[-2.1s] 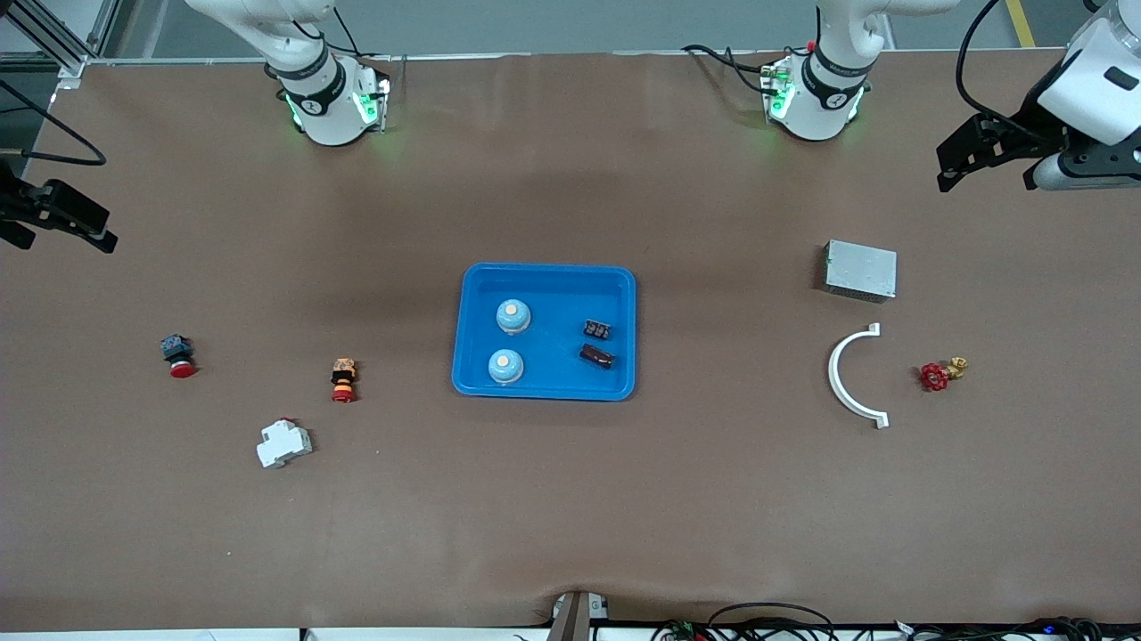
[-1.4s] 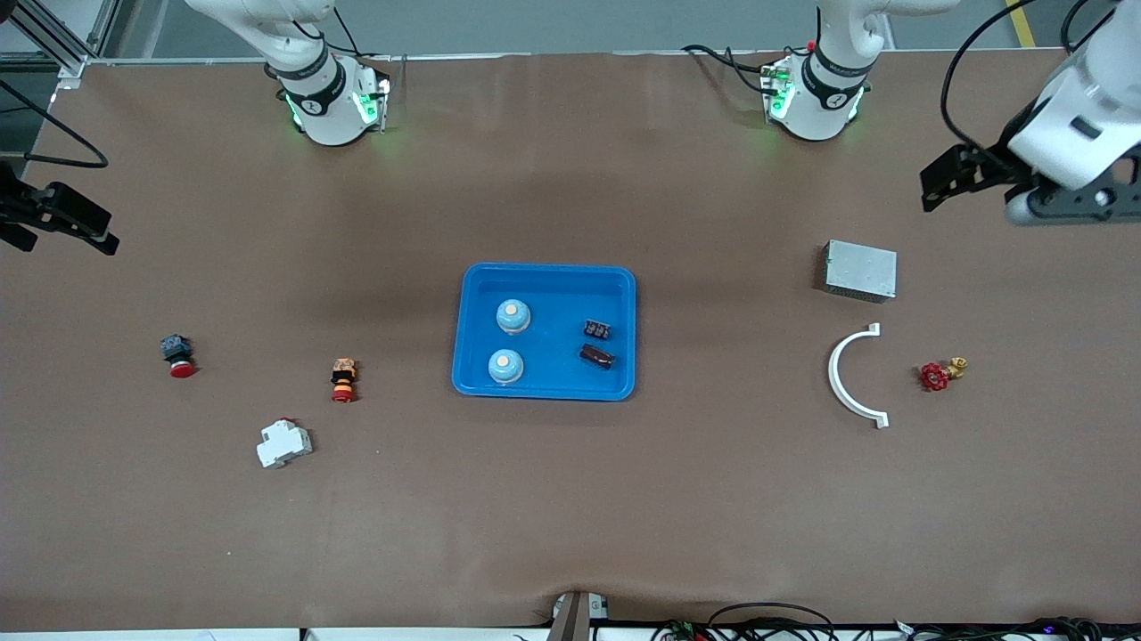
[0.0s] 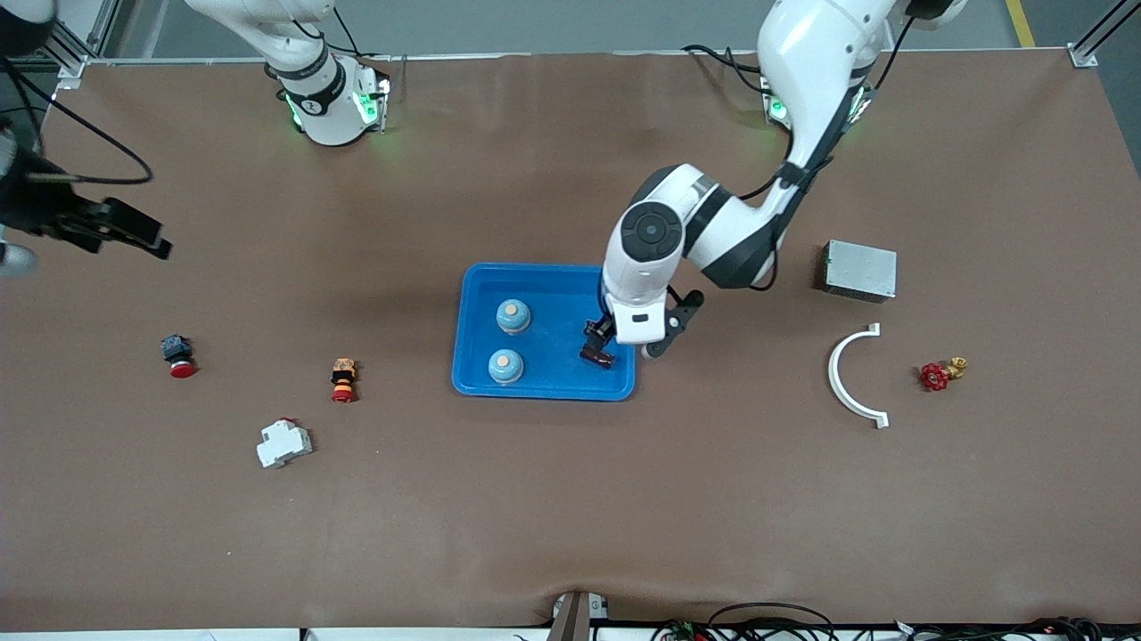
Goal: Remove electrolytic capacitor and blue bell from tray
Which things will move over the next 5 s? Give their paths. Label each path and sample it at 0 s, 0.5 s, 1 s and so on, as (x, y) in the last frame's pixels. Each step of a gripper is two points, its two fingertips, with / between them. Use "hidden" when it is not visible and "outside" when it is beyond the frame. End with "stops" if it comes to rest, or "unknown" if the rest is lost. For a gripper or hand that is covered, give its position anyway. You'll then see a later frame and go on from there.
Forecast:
blue bell: (506, 367) (506, 367) (506, 367) (506, 367) (506, 367) (506, 367) (505, 367) (501, 367) (407, 374) (313, 381) (275, 375)
small black electrolytic capacitor: (597, 329) hidden hidden hidden hidden hidden hidden hidden hidden (784, 351) (784, 351)
robot's left gripper: (603, 340)/(634, 303) (586, 335)/(607, 300) (589, 339)/(605, 307) (592, 336)/(600, 321) (636, 335)/(645, 320) (738, 352)/(748, 337) (779, 354)/(789, 340) (779, 355)/(788, 342) (768, 375)/(793, 338) (690, 373)/(707, 328) (612, 369)/(625, 325)
robot's right gripper: (102, 247)/(166, 252) (281, 284)/(332, 296) (423, 313)/(467, 328) (473, 334)/(516, 353) (480, 342)/(522, 361) (485, 348)/(526, 366) (493, 359)/(521, 371) (481, 359)/(509, 371) (418, 359)/(452, 365) (293, 380)/(328, 375) (257, 368)/(288, 361)

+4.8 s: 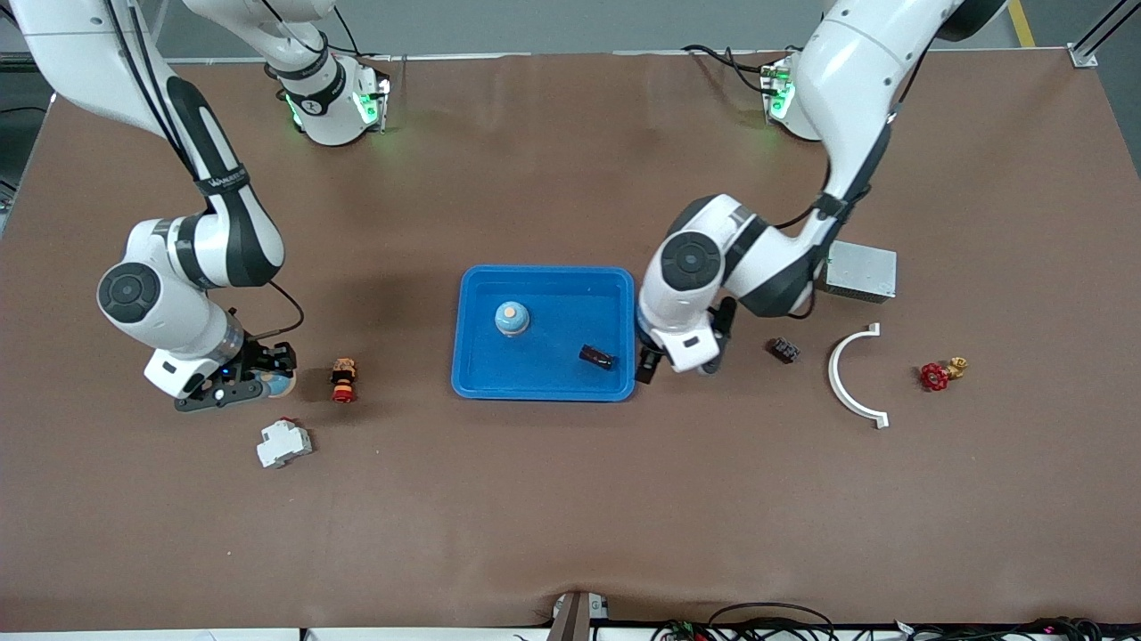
blue bell: (276, 381) (273, 369) (272, 362) stops
dark brown electrolytic capacitor: (597, 356) (597, 356) (597, 356) (597, 356) (625, 358) (674, 362) hidden (875, 361) (883, 365) stops
robot's left gripper: (643, 371)/(657, 326) (592, 363)/(605, 320) (590, 367)/(602, 326) (588, 359)/(594, 339) (595, 365)/(600, 351) (656, 368)/(664, 353) (761, 375)/(771, 360) (844, 366)/(856, 353) (874, 365)/(886, 354) (883, 375)/(894, 364) (875, 374)/(886, 364)
robot's right gripper: (254, 380)/(288, 373) (250, 360)/(281, 353) (254, 360)/(284, 353) (255, 359)/(285, 352) (254, 359)/(287, 352) (223, 353)/(272, 342) (298, 326)/(349, 328) (389, 305)/(438, 315) (464, 295)/(509, 307) (489, 297)/(531, 308) (485, 304)/(527, 315)

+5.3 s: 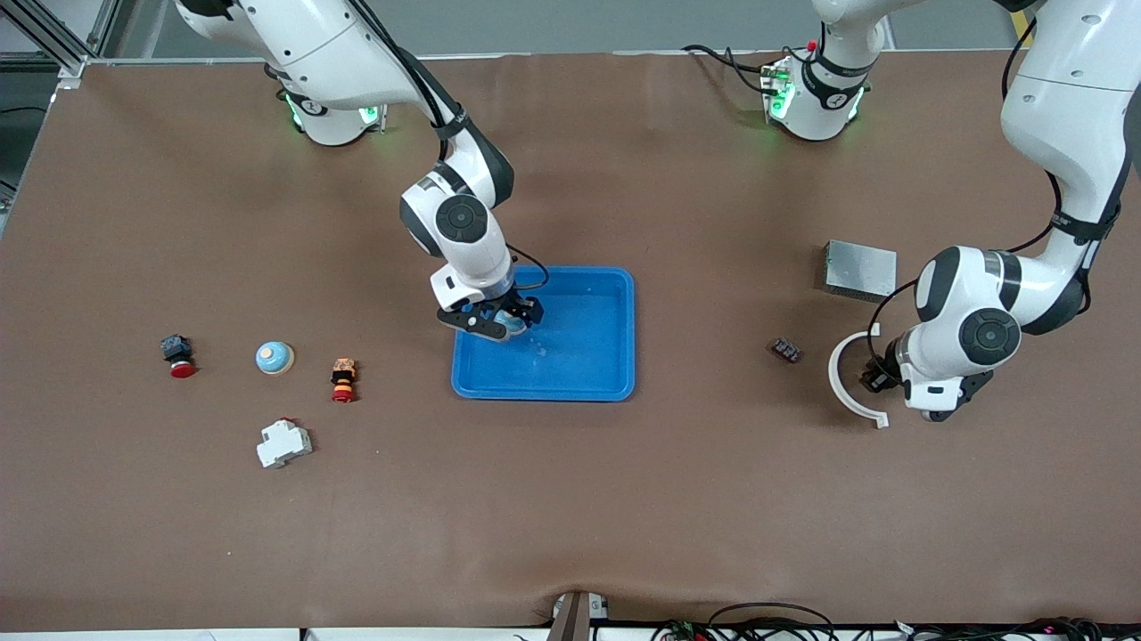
blue bell: (512, 319) (512, 319) (509, 320) (506, 321) (465, 338) (348, 371) (225, 390) (182, 402) (186, 417) stops
robot's left gripper: (869, 377)/(891, 357) (875, 388)/(909, 356) (878, 403)/(915, 370) (905, 404)/(952, 372) (946, 398)/(1002, 374) (996, 360)/(1072, 347) (1001, 269)/(1082, 256) (1012, 209)/(1093, 197) (980, 200)/(1061, 193) (952, 187)/(1033, 183) (997, 178)/(1077, 167)
robot's right gripper: (487, 310)/(529, 322) (495, 314)/(536, 327) (494, 316)/(533, 327) (498, 319)/(527, 327) (464, 328)/(497, 337) (352, 370)/(389, 368) (192, 398)/(228, 383) (164, 418)/(194, 401) (170, 430)/(200, 412) (173, 437)/(202, 420) (146, 450)/(192, 423)

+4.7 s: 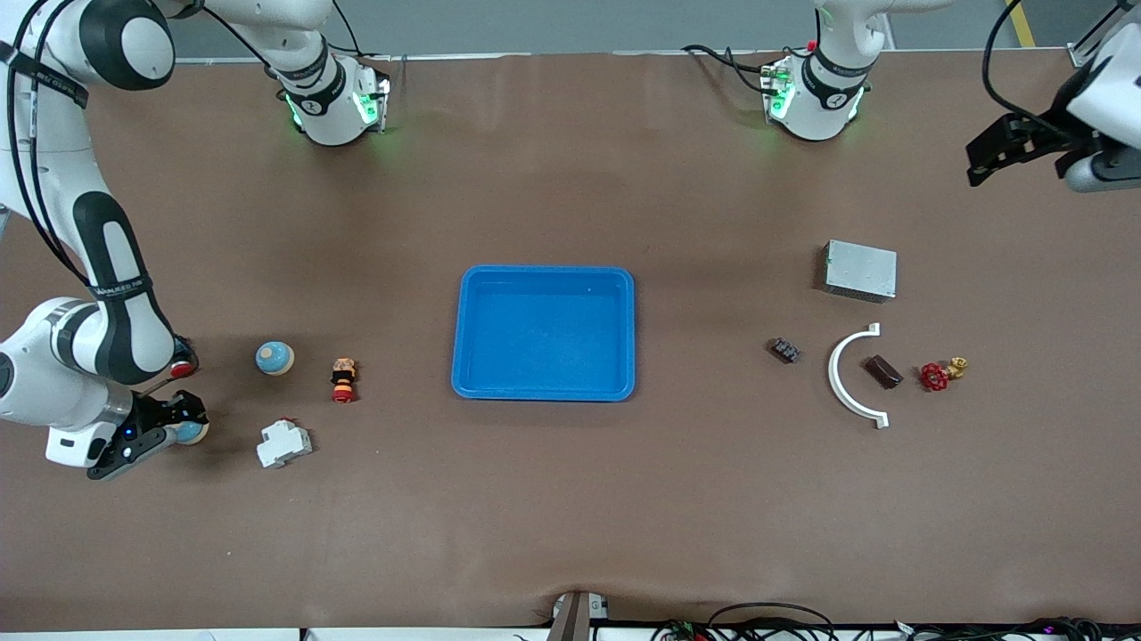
robot's left gripper: (973, 180)/(1054, 173) (1000, 181)/(1080, 170) (996, 186)/(1075, 176) (998, 187)/(1077, 177) (998, 188)/(1077, 178) (1000, 191)/(1078, 181) (994, 201)/(1070, 193) (996, 203)/(1072, 196) (1007, 200)/(1085, 192) (1006, 203)/(1084, 195) (1028, 209)/(1104, 198)
robot's right gripper: (168, 441)/(202, 421) (133, 441)/(181, 417) (77, 394)/(134, 382) (90, 345)/(146, 343) (109, 294)/(167, 297) (88, 271)/(154, 274) (64, 250)/(133, 255) (62, 237)/(133, 243) (44, 225)/(118, 231) (59, 230)/(128, 234) (53, 230)/(124, 235)

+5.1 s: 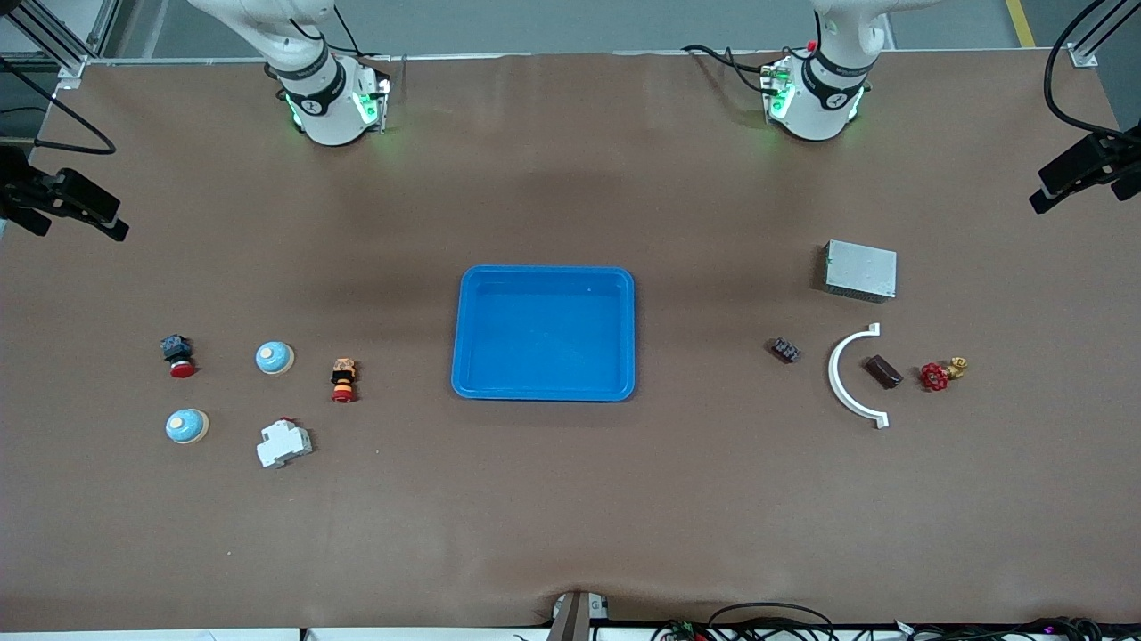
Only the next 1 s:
robot's left gripper: (1037, 207)/(1112, 195) (1019, 205)/(1095, 194) (972, 199)/(1054, 194)

